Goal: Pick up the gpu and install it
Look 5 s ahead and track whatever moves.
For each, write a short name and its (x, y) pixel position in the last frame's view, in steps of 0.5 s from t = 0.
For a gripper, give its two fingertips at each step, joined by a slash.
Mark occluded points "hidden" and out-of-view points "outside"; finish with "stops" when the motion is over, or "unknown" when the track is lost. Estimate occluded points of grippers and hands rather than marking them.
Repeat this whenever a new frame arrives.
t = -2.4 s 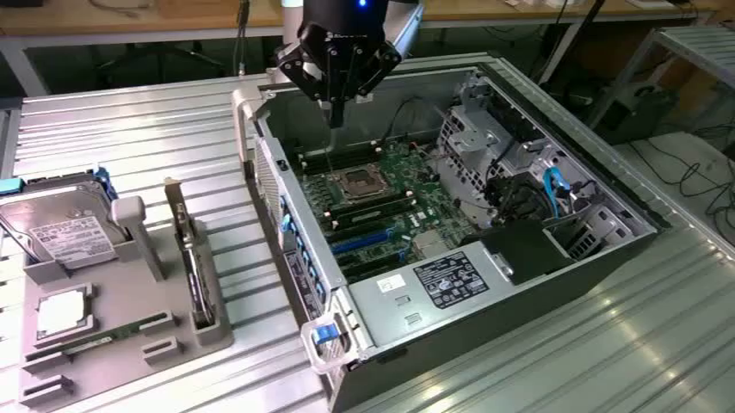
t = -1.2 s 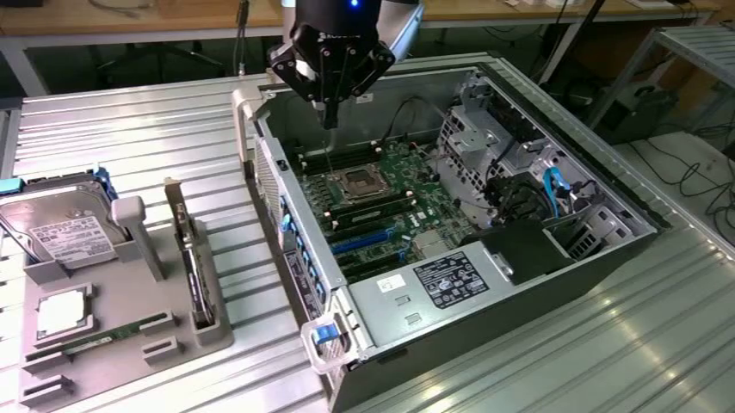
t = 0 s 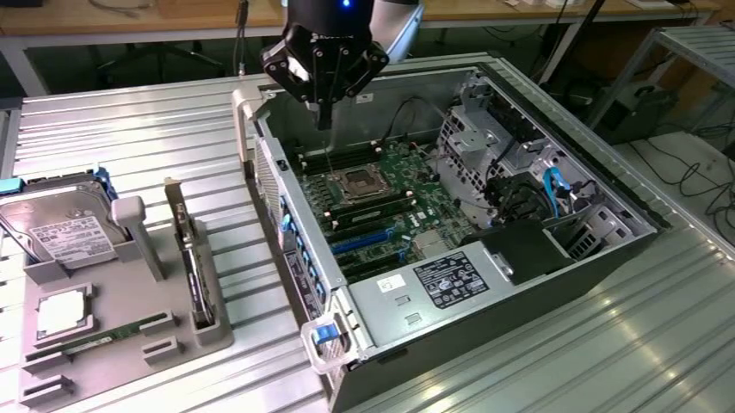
gripper: (324, 126)/(323, 126) (321, 127)/(320, 127) (319, 127)/(318, 127) (318, 127)/(317, 127) (316, 127)/(316, 128) (314, 128)/(314, 128) (312, 128)/(312, 128) (310, 128)/(310, 128) stops

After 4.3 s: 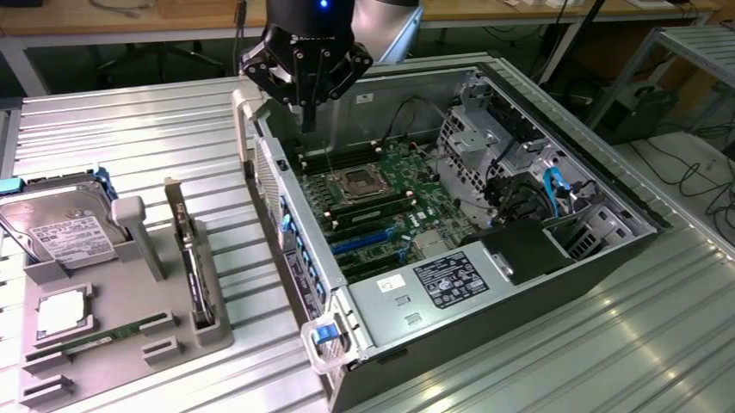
gripper: (307, 129)/(307, 129) (306, 129)/(306, 129) (305, 129)/(304, 129) (304, 130)/(303, 130) (302, 130)/(302, 130) (300, 130)/(300, 130) (299, 130)/(298, 131) (297, 131)/(296, 131) stops

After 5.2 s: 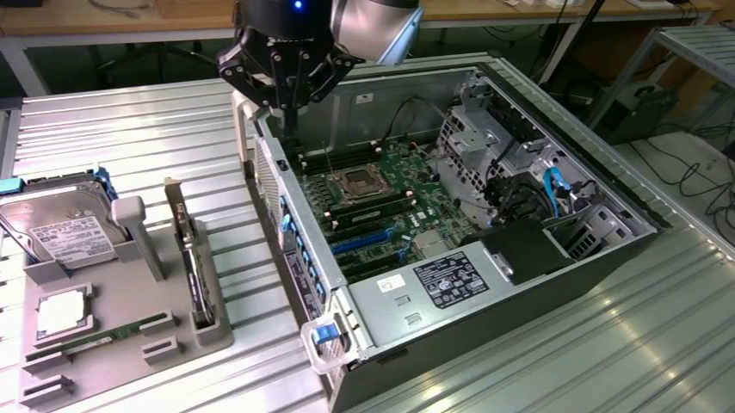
gripper: (291, 132)/(290, 132) (289, 132)/(288, 132) (287, 133)/(287, 133) (286, 133)/(285, 133) (285, 133)/(284, 133) (283, 133)/(283, 133) (282, 134)/(281, 134) (280, 134)/(279, 134) (277, 135)/(276, 135) (274, 136)/(273, 136) (271, 137)/(270, 137)

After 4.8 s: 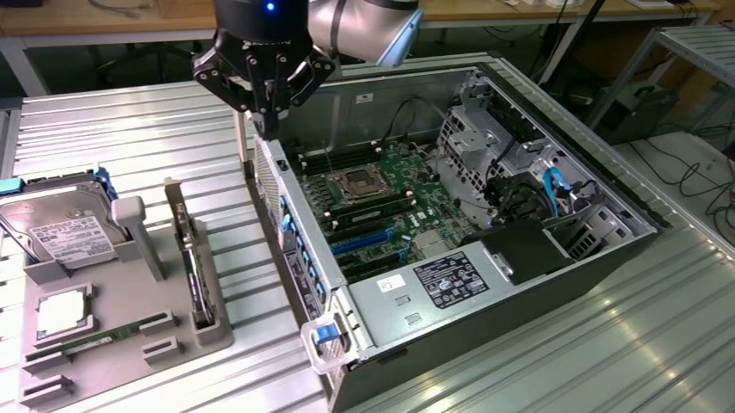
gripper: (272, 137)/(271, 137) (269, 138)/(268, 138) (266, 139)/(266, 139) (265, 140)/(264, 140) (263, 141)/(262, 141) (260, 141)/(260, 141) (258, 142)/(257, 142) (255, 143)/(254, 143) (252, 145)/(251, 145) (249, 147)/(248, 148) (246, 150)/(245, 150)

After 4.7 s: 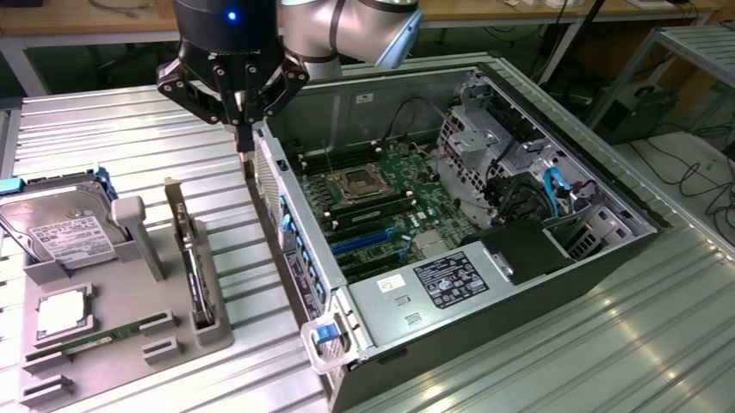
gripper: (247, 148)/(247, 148) (244, 151)/(244, 151) (240, 153)/(240, 153) (237, 155)/(236, 155) (233, 158)/(232, 158) (230, 160)/(229, 160) (227, 162)/(226, 162) (223, 164)/(223, 164) (220, 166)/(219, 166) (217, 168)/(216, 168) (211, 172)/(210, 172)

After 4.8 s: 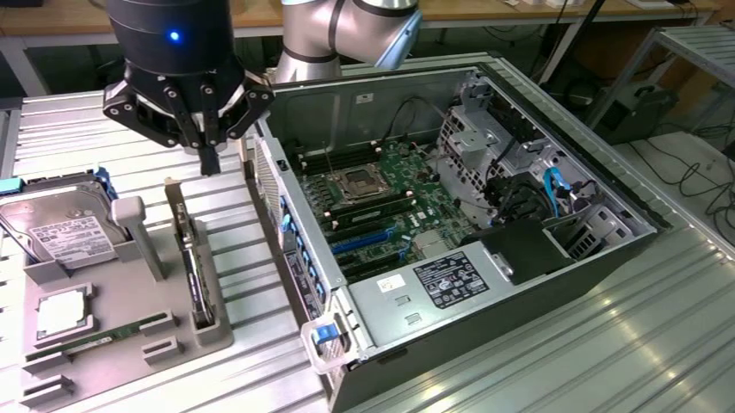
gripper: (213, 171)/(212, 171) (209, 173)/(209, 173) (205, 175)/(204, 175) (195, 177)/(195, 177) (182, 180)/(181, 180) (173, 180)/(173, 180) (165, 180)/(164, 180) (164, 180)/(163, 180) (164, 180)/(163, 180) (164, 180)/(162, 180) (178, 177)/(148, 182)

